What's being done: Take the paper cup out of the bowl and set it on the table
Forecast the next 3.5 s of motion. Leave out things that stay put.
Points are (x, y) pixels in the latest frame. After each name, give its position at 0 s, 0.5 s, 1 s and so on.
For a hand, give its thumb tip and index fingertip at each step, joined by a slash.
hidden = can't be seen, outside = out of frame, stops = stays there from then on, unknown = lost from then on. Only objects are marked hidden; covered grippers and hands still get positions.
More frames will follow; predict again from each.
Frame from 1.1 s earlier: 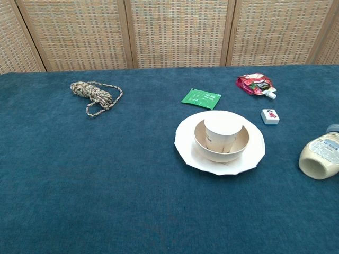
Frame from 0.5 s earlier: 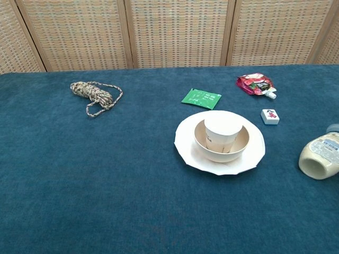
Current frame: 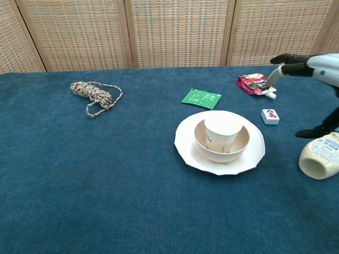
white paper cup: (222, 133) (222, 133) (223, 134) (223, 128) (229, 97) (278, 86) (300, 119) (297, 123)
five-fingered robot hand: (296, 135)/(268, 84) (248, 141)/(224, 102) (232, 144)/(211, 107) (228, 139)/(213, 107) (233, 107)/(220, 75) (282, 95)/(273, 65) (306, 128)/(292, 96) (305, 134)/(284, 84)

